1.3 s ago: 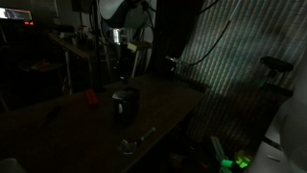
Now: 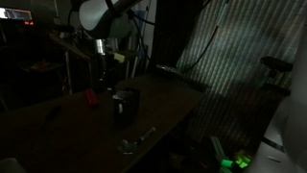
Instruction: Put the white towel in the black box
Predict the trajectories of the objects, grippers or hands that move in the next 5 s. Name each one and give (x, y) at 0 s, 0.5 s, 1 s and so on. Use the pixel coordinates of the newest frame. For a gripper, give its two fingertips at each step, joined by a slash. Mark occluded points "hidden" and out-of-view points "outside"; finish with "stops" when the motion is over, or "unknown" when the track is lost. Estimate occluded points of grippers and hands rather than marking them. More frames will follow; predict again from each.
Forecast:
gripper: (114, 94)/(114, 94) (114, 95)/(114, 95) (116, 95)/(116, 95) (119, 95)/(119, 95) (119, 95)/(119, 95) (122, 93)/(122, 93) (126, 96)/(126, 96) (128, 98)/(127, 98) (133, 105)/(133, 105) (128, 111)/(128, 111) (126, 94)/(125, 94)

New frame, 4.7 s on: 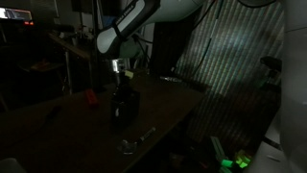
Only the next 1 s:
gripper: (126, 108)/(126, 108) (127, 82)/(126, 82) (131, 79)/(127, 81)

